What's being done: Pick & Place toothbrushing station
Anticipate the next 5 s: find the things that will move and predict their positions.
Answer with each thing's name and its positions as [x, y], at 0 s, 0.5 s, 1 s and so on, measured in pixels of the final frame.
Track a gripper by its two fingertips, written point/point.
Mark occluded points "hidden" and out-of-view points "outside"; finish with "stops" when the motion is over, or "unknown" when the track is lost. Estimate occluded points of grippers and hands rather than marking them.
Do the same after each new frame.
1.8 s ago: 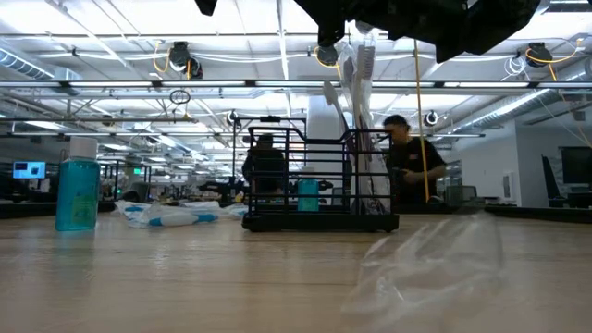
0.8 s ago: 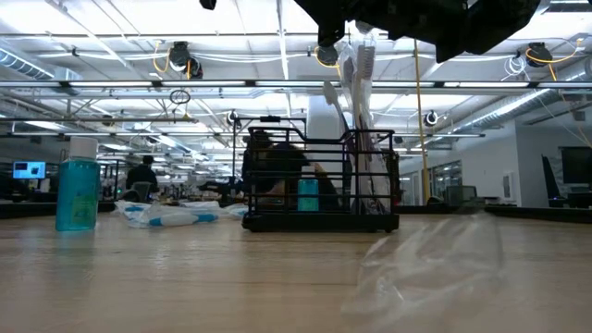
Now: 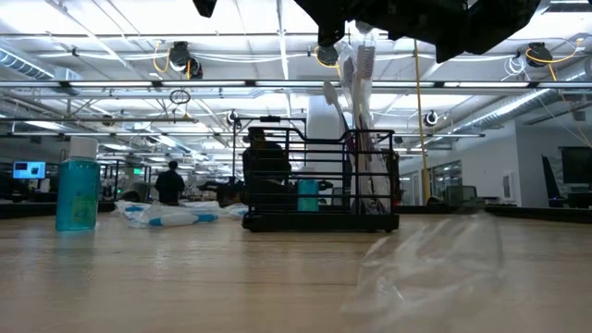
blue mouthwash bottle: hidden hidden hidden [246, 1] [246, 2] [247, 2] [246, 2] [250, 7] [270, 30] [289, 53] [301, 62]
left gripper: outside outside outside [268, 0]/[271, 4] [266, 0]/[269, 8] [267, 0]/[270, 7] [267, 0]/[270, 8] [270, 6]/[272, 16] [290, 37]/[289, 49] [309, 68]/[305, 82] [322, 80]/[317, 95]

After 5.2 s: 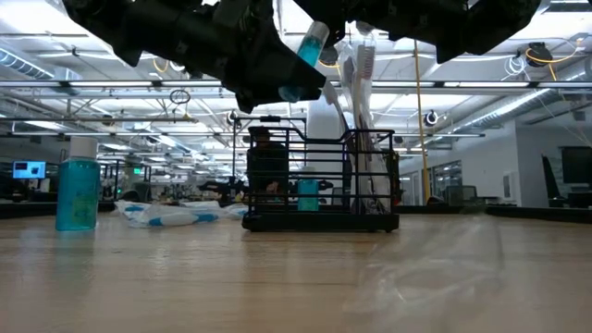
left gripper: [326, 80]/[320, 95] [327, 83]/[321, 98] [327, 82]/[321, 97] [328, 77]/[323, 94] stops

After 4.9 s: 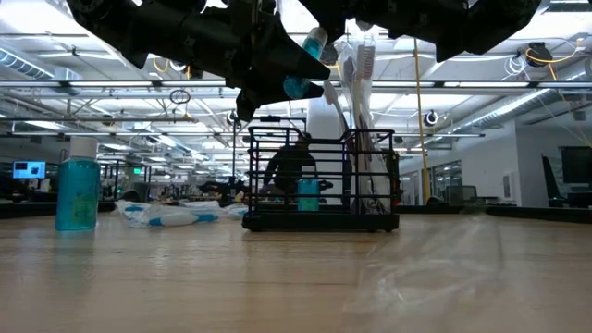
blue mouthwash bottle: [305, 64] [305, 64] [305, 64] [307, 68] [316, 81] [325, 95] [330, 156] [313, 176] stops
left gripper: [330, 73]/[324, 93] [330, 73]/[324, 93] [330, 74]/[324, 93] [332, 82]/[326, 99] [342, 98]/[334, 111] [351, 113]/[343, 124] [354, 118]/[340, 133] [349, 101]/[334, 118] [313, 65]/[304, 83] [285, 105]/[275, 113] [294, 138]/[279, 144]

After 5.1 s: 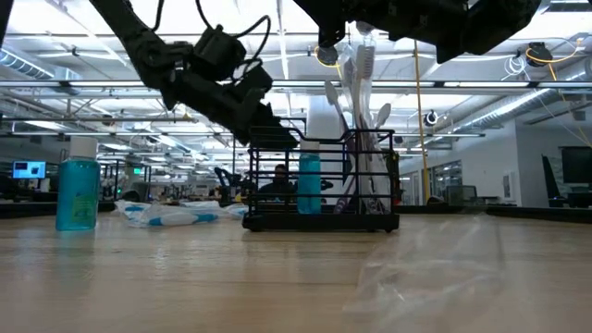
blue mouthwash bottle: hidden hidden hidden hidden [300, 143] [309, 123] [318, 103] [321, 117] [323, 131] [319, 137] [312, 137]
left gripper: [298, 143]/[281, 149] [310, 161]/[289, 164] [310, 172]/[294, 174] [307, 147]/[294, 148] [309, 120]/[297, 122] [320, 90]/[307, 97] [330, 61]/[317, 71] [334, 77]/[321, 87] [338, 93]/[326, 102] [333, 100]/[321, 108] [322, 101]/[310, 108]

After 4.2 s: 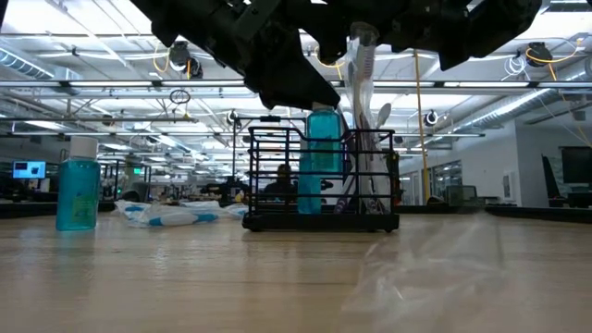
blue mouthwash bottle: [324, 137] [316, 137] [309, 137] [307, 152] [309, 174] stops
left gripper: [339, 100]/[327, 108] [328, 101]/[317, 108] [317, 101]/[306, 108] [314, 98]/[306, 109] [307, 68]/[303, 87] [271, 41]/[266, 61] [217, 68]/[211, 82] [117, 97]/[109, 117] [91, 144]/[92, 136] [90, 159]/[66, 160] [87, 160]/[68, 160]

